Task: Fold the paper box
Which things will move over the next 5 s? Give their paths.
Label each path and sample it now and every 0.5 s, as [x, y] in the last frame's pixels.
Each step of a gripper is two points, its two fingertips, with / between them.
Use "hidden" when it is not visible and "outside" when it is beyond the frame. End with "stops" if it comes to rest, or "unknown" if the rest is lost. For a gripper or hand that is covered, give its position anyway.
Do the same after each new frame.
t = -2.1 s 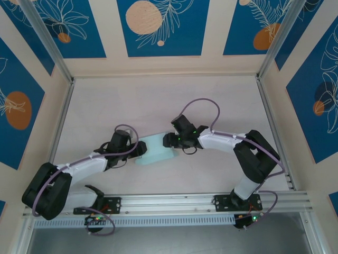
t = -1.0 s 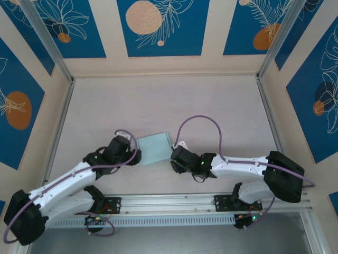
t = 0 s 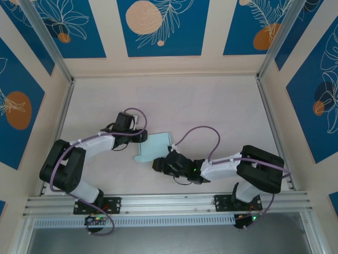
robot's left gripper: [135, 135]/[145, 135] [136, 134]/[145, 134] [138, 133]/[147, 133] [132, 123]/[144, 122] [125, 147]/[138, 147] [133, 152]/[145, 153] [137, 152]/[148, 152] [138, 153]/[149, 154] [140, 156]/[150, 157] [142, 161]/[152, 162] [144, 162]/[155, 162]
robot's right gripper: [154, 163]/[163, 165] [155, 159]/[162, 161] [153, 156]/[158, 157] [159, 155]/[168, 157] [180, 142]/[189, 143] [170, 145]/[177, 145] [166, 148]/[173, 148] [169, 149]/[176, 149] [171, 142]/[179, 141] [168, 147]/[175, 146] [165, 149]/[173, 148]

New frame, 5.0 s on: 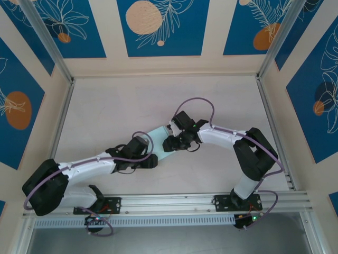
light blue paper box: [157, 144] [160, 143] [160, 141] [158, 141] [156, 142] [154, 142] [155, 141] [154, 140] [154, 139] [152, 139] [150, 138]
robot's left gripper: [144, 162]/[155, 162] [143, 160]/[154, 159] [141, 159]/[153, 158] [141, 152]/[153, 153] [139, 156]/[152, 156] [139, 159]/[151, 159] [142, 158]/[152, 158] [142, 158]/[149, 157] [138, 154]/[147, 154] [138, 155]/[147, 155] [135, 151]/[148, 152]
robot's right gripper: [165, 149]/[173, 148] [166, 138]/[175, 136] [167, 139]/[178, 137] [166, 143]/[177, 141] [164, 144]/[174, 142] [162, 146]/[172, 144] [162, 147]/[171, 145] [163, 146]/[171, 145] [163, 148]/[171, 146] [163, 147]/[169, 147] [163, 146]/[168, 145]

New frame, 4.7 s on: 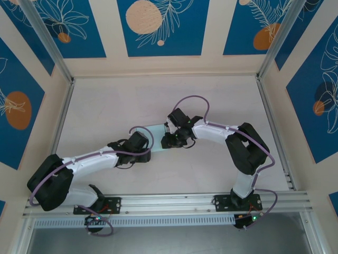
light blue paper box: [152, 139] [149, 138] [148, 138] [149, 138] [144, 139] [138, 142] [149, 143] [164, 143] [172, 141] [168, 137] [168, 140]
robot's left gripper: [138, 154]/[147, 155] [130, 145]/[145, 145] [121, 141]/[135, 143] [119, 150]/[132, 151] [117, 150]/[131, 150] [117, 147]/[131, 148] [118, 129]/[133, 129] [135, 119]/[146, 124] [155, 129]/[160, 143] [161, 130]/[164, 141] [163, 134]/[164, 137]
robot's right gripper: [164, 147]/[169, 146] [163, 145]/[167, 145] [162, 148]/[167, 146] [161, 155]/[169, 148] [162, 151]/[167, 145] [161, 143]/[161, 143] [165, 144]/[165, 144] [190, 149]/[190, 149] [192, 143]/[192, 143] [188, 139]/[188, 139] [185, 137]/[188, 136]

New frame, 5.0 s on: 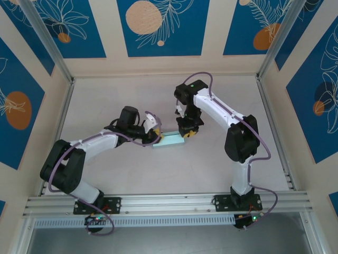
light blue paper box: [168, 140] [169, 140] [169, 141] [169, 141] [169, 141] [169, 142] [168, 144] [167, 147] stops
robot's left gripper: [163, 134]/[164, 137] [162, 134]/[163, 136] [162, 134]/[162, 135] [162, 134]/[163, 136] [162, 134]/[163, 135] [162, 134]/[163, 135] [162, 132]/[163, 135] [158, 125]/[163, 134] [142, 126]/[151, 131] [141, 137]/[149, 139] [142, 142]/[148, 144]
robot's right gripper: [185, 137]/[188, 136] [181, 131]/[189, 129] [178, 127]/[188, 127] [174, 130]/[184, 130] [175, 131]/[184, 130] [182, 130]/[184, 130] [182, 129]/[182, 129] [182, 134]/[183, 134] stops

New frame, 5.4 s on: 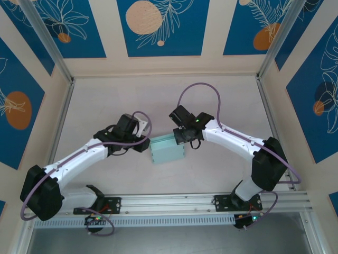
robot's right gripper: [182, 136]/[183, 136] [181, 136]/[182, 136] [181, 136]/[181, 135] [180, 136]/[181, 136] [180, 136]/[180, 136] [180, 136]/[181, 136] [180, 137]/[181, 137] [181, 140]/[181, 140] [180, 140]/[181, 139] [177, 142]/[184, 140] [167, 153]/[180, 147]

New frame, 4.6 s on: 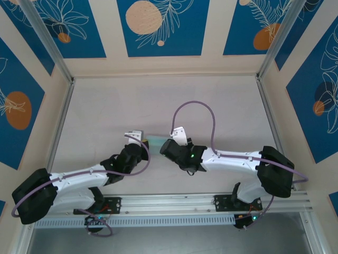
robot's left gripper: [146, 141]/[146, 141] [150, 141]/[150, 141] [150, 141]/[150, 141] [150, 141]/[150, 141] [149, 141]/[152, 141] [147, 144]/[154, 145] [146, 149]/[158, 154] [147, 147]/[163, 154] [149, 144]/[162, 145] [155, 144]/[162, 145] [154, 143]/[162, 144]
robot's right gripper: [176, 143]/[185, 140] [166, 153]/[179, 147] [178, 131]/[197, 136] [177, 134]/[193, 141] [175, 137]/[188, 142] [175, 135]/[186, 140] [174, 134]/[184, 139] [174, 134]/[184, 139] [174, 134]/[184, 139] [175, 134]/[185, 139] [172, 130]/[186, 135]

